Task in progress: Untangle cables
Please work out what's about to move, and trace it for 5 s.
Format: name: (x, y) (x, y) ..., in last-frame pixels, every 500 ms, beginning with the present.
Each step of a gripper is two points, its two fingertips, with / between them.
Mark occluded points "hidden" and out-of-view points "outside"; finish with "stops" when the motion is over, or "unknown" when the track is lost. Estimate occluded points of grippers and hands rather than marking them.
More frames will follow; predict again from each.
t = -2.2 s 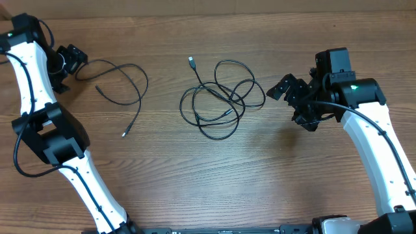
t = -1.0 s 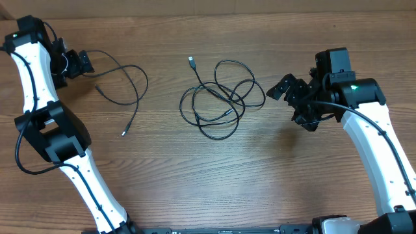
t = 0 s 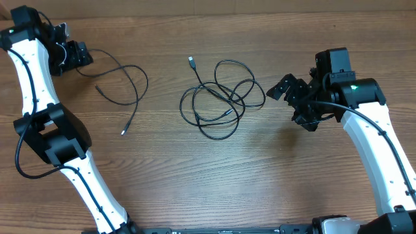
short black cable: (116, 84) (116, 84) (116, 83) (116, 80) (115, 76) (114, 73) (100, 89) (100, 80) (104, 75) stops
robot's left gripper: (72, 67)/(92, 60) (70, 58)/(93, 57) (83, 65)/(87, 64) (69, 31)/(69, 31) outside (91, 22)/(91, 22) (67, 60)/(67, 59) (52, 81)/(74, 59) (58, 77)/(84, 59) (80, 58)/(99, 49) (105, 66)/(122, 65)

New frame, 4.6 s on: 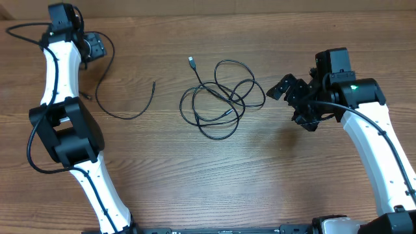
short black cable: (105, 76) (105, 76) (107, 77) (109, 78) (103, 62) (97, 46) (97, 42) (101, 48) stops
robot's left gripper: (82, 58)/(102, 50) (105, 66)/(122, 66) (98, 68)/(112, 68) (108, 73)/(108, 73) (96, 17)/(96, 17) outside outside (92, 10)/(104, 1) (74, 60)/(89, 50) (81, 79)/(95, 69) (86, 78)/(97, 70)

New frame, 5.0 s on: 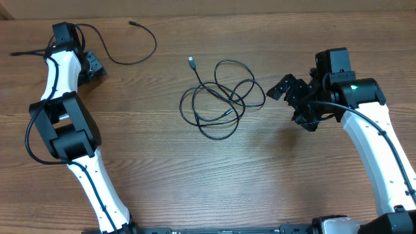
short black cable: (101, 48) (101, 48) (101, 48) (101, 48) (101, 48) (100, 47) (100, 45) (100, 45) (100, 45) (98, 46) (92, 48)
robot's left gripper: (86, 78)/(97, 70) (89, 58)/(89, 58) (80, 51)/(89, 44) (90, 81)/(90, 81) (92, 81)/(93, 81) (97, 62)/(97, 62) (93, 35)/(93, 35) (145, 39)/(151, 35) (160, 50)/(160, 49) (154, 49)/(154, 49) (132, 56)/(132, 56)

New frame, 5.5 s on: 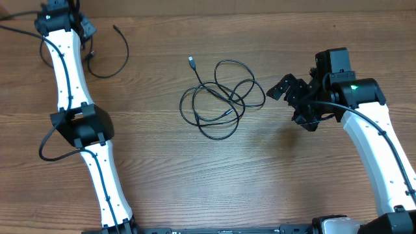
short black cable: (84, 51) (84, 51) (84, 51) (84, 51) (86, 50) (91, 47) (95, 45) stops
robot's left gripper: (82, 34)/(82, 34) (95, 59)/(116, 42) (84, 78)/(106, 63) (80, 76)/(93, 66) (103, 72)/(103, 71) (119, 55)/(119, 55) (100, 60)/(104, 53) (97, 63)/(115, 40) (129, 27)/(156, 11) (141, 96)/(174, 87) (138, 123)/(173, 114)

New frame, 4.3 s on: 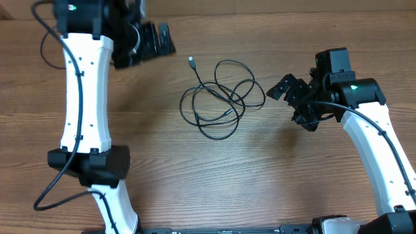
black cable with silver plug: (211, 110) (211, 110) (211, 110) (211, 110) (211, 110) (211, 110) (210, 109) (210, 106) (207, 88) (215, 51) (260, 38)
coiled black USB cable: (233, 84) (233, 84) (233, 84) (233, 84) (233, 84) (233, 84) (233, 84) (233, 84) (230, 81) (221, 74) (231, 88)
robot's left gripper: (141, 65)/(173, 53) (138, 120)/(172, 110) (140, 123)/(178, 117) (161, 93)/(195, 88) (174, 93)/(200, 90) (167, 96)/(186, 99) (173, 87)/(190, 90) (182, 96)/(182, 96) (193, 56)/(193, 56) outside outside
robot's right gripper: (270, 94)/(293, 116) (270, 94)/(293, 116) (269, 93)/(292, 115) (300, 91)/(323, 114) (343, 98)/(361, 128) stops

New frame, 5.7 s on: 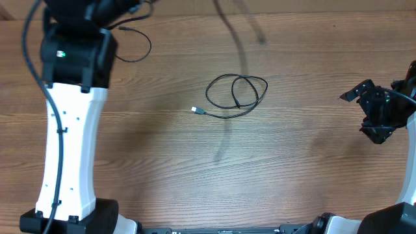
black cable with silver plug: (237, 52) (198, 39) (157, 43) (113, 65) (94, 87) (78, 98) (65, 105) (55, 110) (77, 94) (89, 92) (94, 92)
robot's left gripper: outside outside outside (35, 20)/(35, 20) outside outside outside outside (32, 74)/(32, 74) (49, 72)/(49, 72) (50, 87)/(50, 87)

